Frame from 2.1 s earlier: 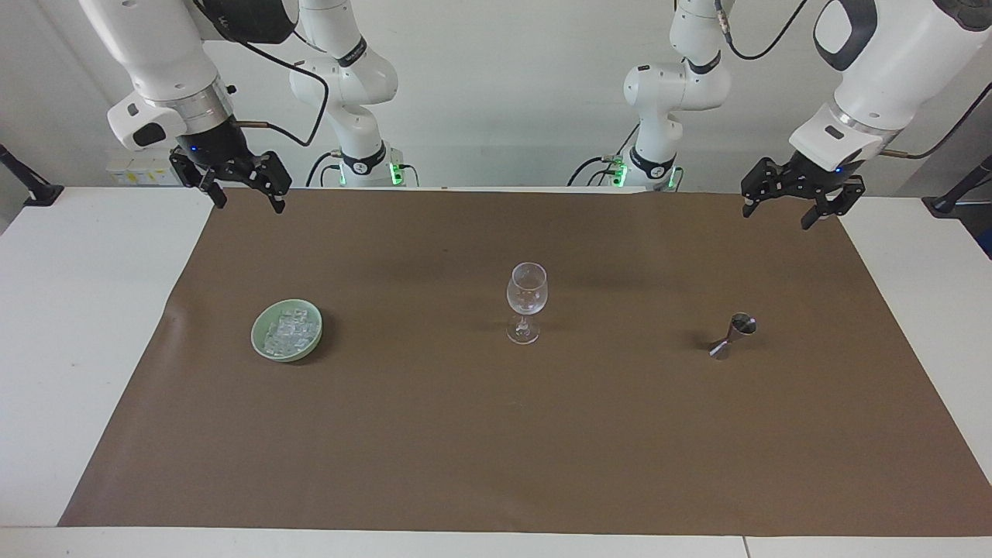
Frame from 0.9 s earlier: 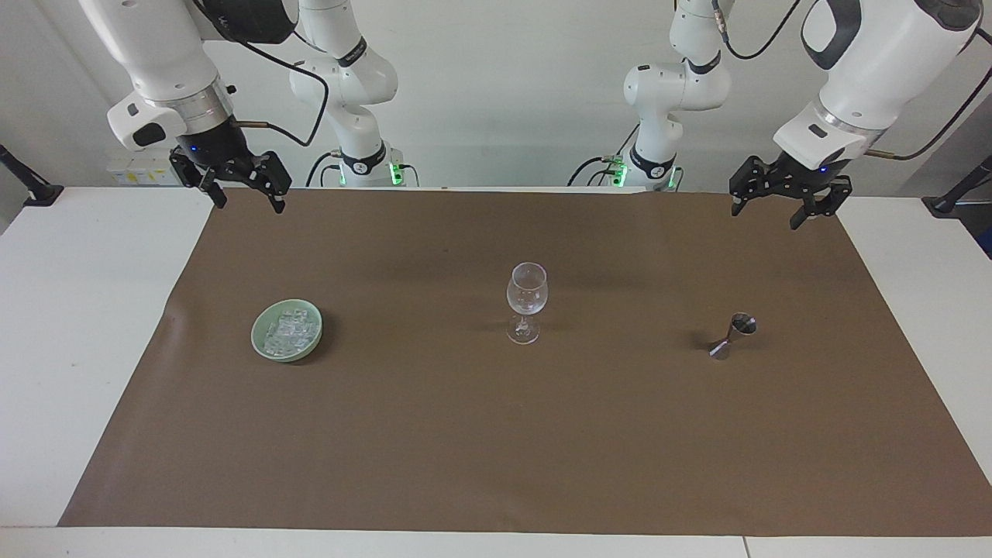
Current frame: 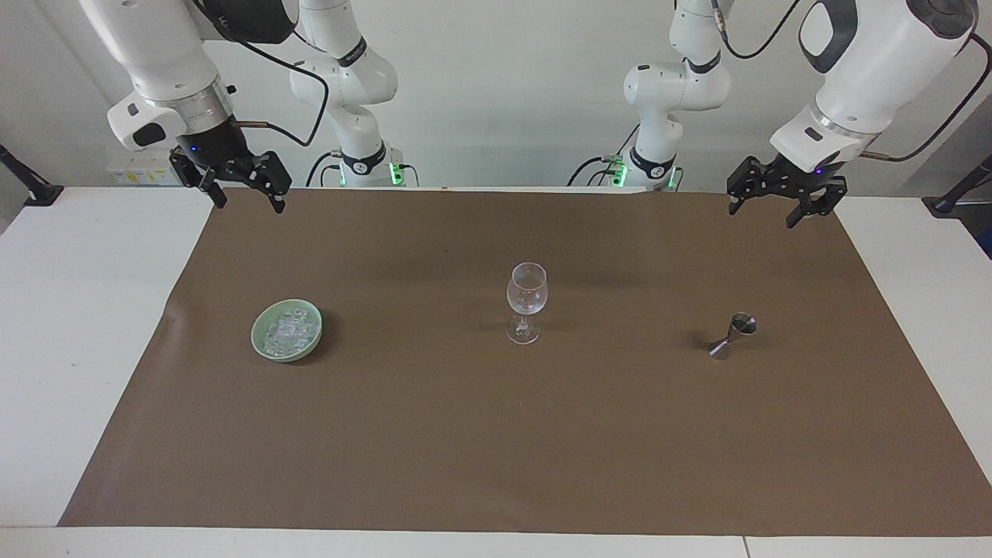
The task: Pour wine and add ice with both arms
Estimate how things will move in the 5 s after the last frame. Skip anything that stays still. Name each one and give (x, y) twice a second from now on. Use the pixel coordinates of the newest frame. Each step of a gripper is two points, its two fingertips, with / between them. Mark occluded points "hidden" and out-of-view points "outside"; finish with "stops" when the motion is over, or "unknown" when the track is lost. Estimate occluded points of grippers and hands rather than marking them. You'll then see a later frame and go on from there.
robot's left gripper: (735, 211)/(788, 223) (731, 210)/(783, 222) (737, 214)/(788, 223) (723, 232)/(770, 242) (727, 259)/(764, 265) (752, 271)/(774, 263) (775, 307)/(772, 281) (763, 333)/(751, 299) (768, 355)/(748, 318) (754, 361)/(732, 324) (743, 360)/(721, 322)

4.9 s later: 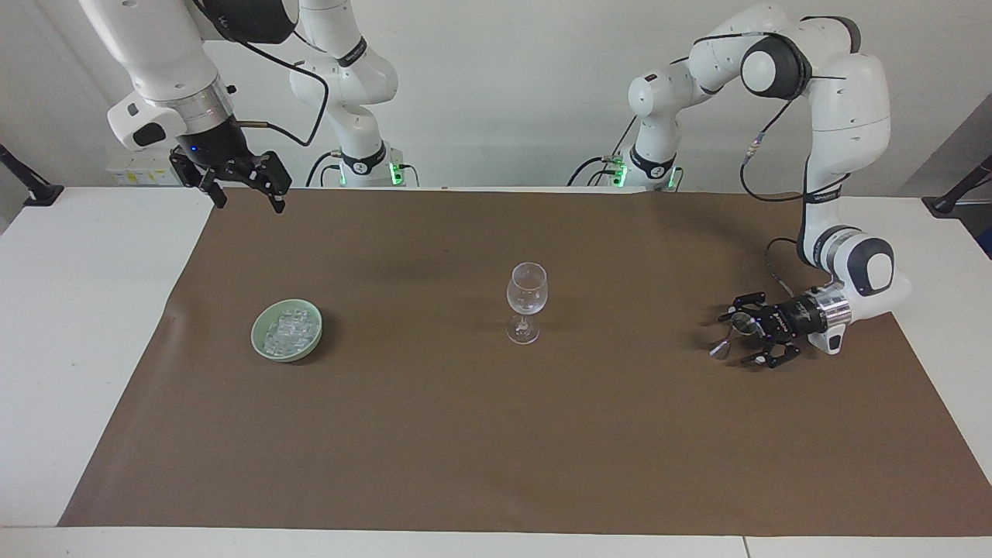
metal jigger: (733, 336) (733, 336) (732, 335) (730, 332) (723, 326) (681, 311) (645, 291) (618, 275) (590, 273) (580, 275) (576, 277)
robot's left gripper: (744, 361)/(722, 323) (741, 358)/(720, 321) (732, 351)/(718, 327) (725, 344)/(720, 335) (722, 339)/(717, 330) (677, 324)/(674, 315) (640, 304)/(637, 295) (616, 288)/(612, 279) (584, 288)/(582, 279) (580, 289)/(578, 281) (574, 291)/(572, 283)

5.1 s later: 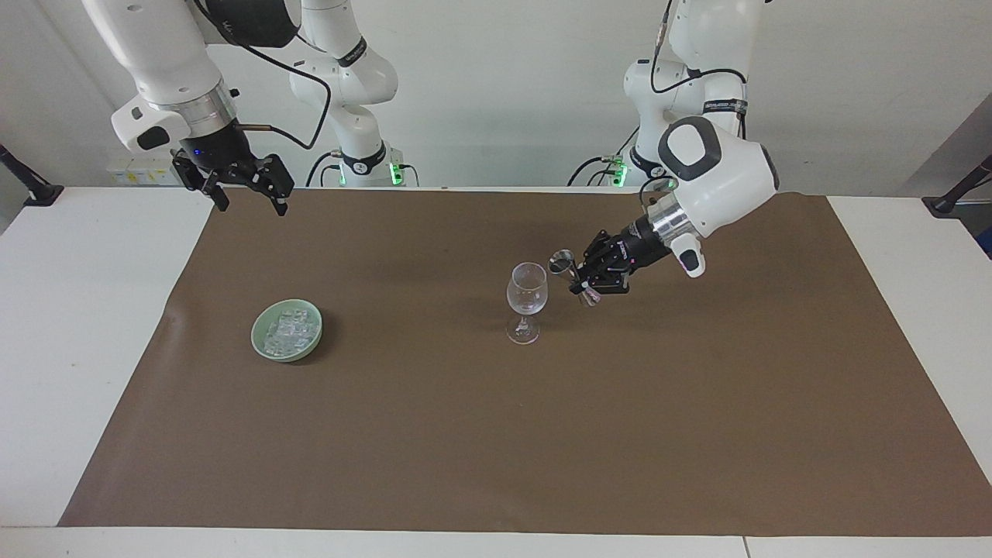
robot's left gripper: (573, 291)/(571, 283) (571, 290)/(570, 283) (566, 293)/(565, 285) (567, 293)/(567, 286) (558, 288)/(559, 282) (562, 290)/(563, 284) (554, 286)/(556, 280) (561, 287)/(564, 282) (572, 286)/(576, 280) stops

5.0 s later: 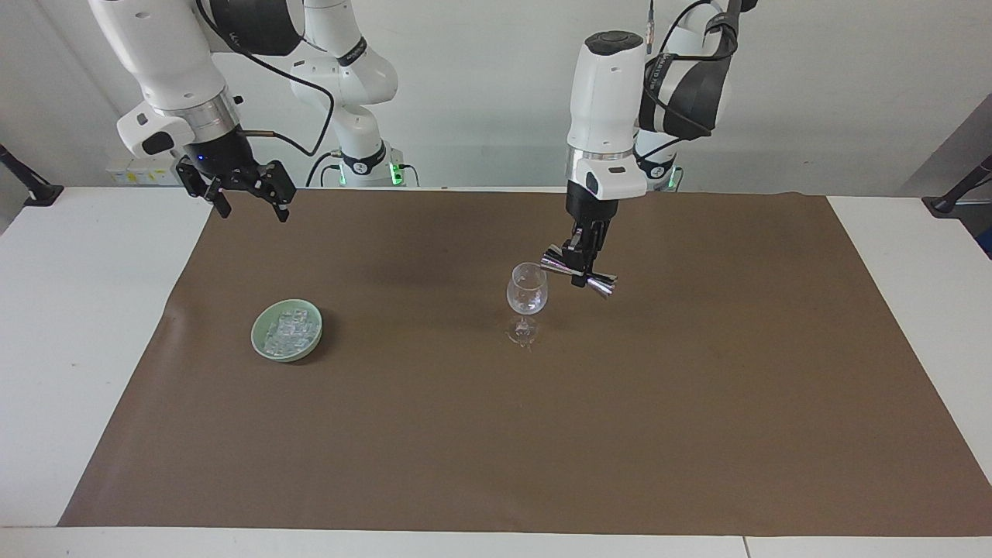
metal jigger: (578, 271) (585, 282) (640, 295) (681, 300) (704, 305) (726, 312) (739, 323) (743, 329) (746, 333) stops
clear ice cube: (287, 325) (287, 325) (287, 325) (287, 325) (287, 325) (287, 325) (287, 325) (286, 326) (284, 329) (283, 323) (305, 299)
robot's left gripper: (580, 285)/(584, 279) (585, 294)/(586, 287) (641, 309)/(639, 301) (682, 313)/(679, 305) (701, 318)/(696, 310) (723, 324)/(717, 316) (736, 336)/(730, 328) (741, 342)/(735, 334) (746, 343)/(739, 335) (775, 344)/(750, 311) (773, 320)/(761, 287)
robot's right gripper: (229, 214)/(283, 218) (243, 245)/(297, 242) (252, 289)/(304, 280) (260, 321)/(309, 312) (267, 331)/(302, 325) (270, 328)/(301, 323) (272, 327)/(301, 323) (274, 327)/(292, 324) (277, 328)/(291, 326) (267, 323)/(281, 321) (296, 296)/(311, 296)

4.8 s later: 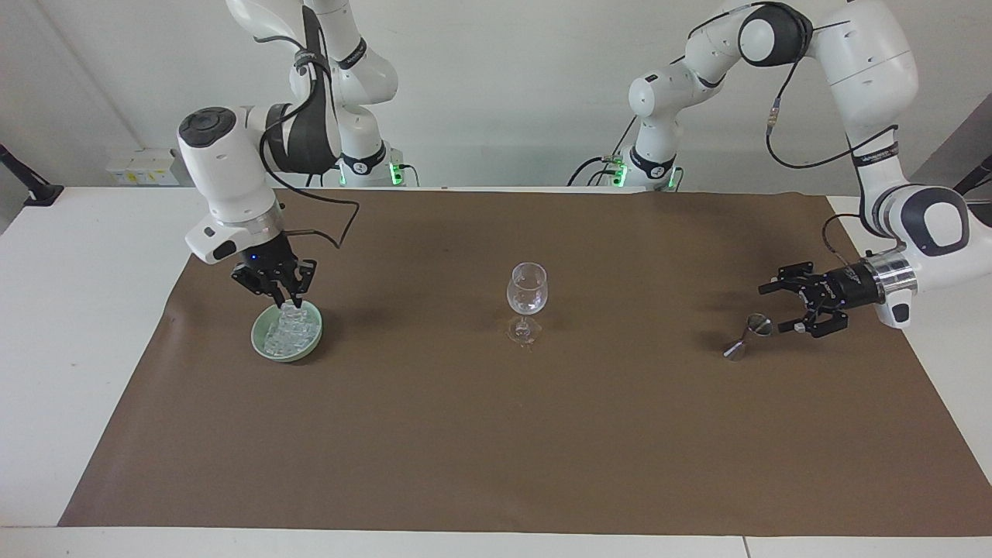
clear ice cube: (290, 308) (342, 276) (428, 262) (492, 263) (522, 265) (524, 265) (526, 267) (528, 280) (527, 301) stops
robot's left gripper: (781, 329)/(762, 294) (757, 290)/(774, 264) (714, 253)/(764, 251) (718, 214)/(772, 214) (743, 214)/(794, 211) (745, 214)/(795, 211) (740, 214)/(791, 211) (760, 215)/(809, 210) stops
robot's right gripper: (281, 307)/(296, 306) (338, 270)/(353, 270) (430, 259)/(444, 259) (490, 257)/(503, 256) (520, 261)/(533, 260) (521, 261)/(533, 260) (521, 262)/(534, 261) (520, 262)/(538, 261) (504, 260)/(545, 258) (421, 276)/(466, 279) (355, 244)/(403, 249)

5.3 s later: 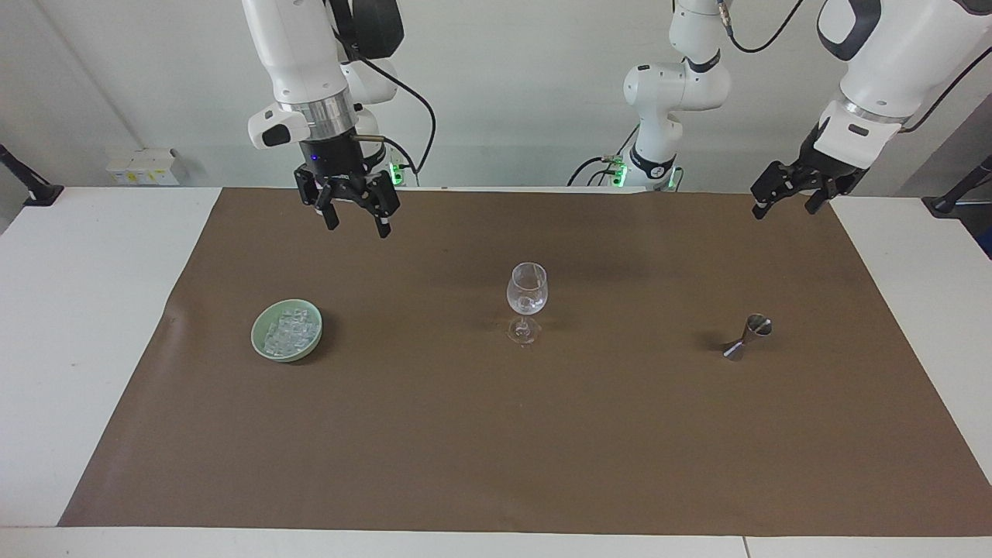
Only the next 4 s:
robot's right gripper: (337, 228)/(386, 236) (259, 194)/(309, 200) (235, 188)/(286, 195) (228, 185)/(281, 191) (220, 177)/(274, 184) (218, 181)/(272, 187) (226, 181)/(279, 186) stops

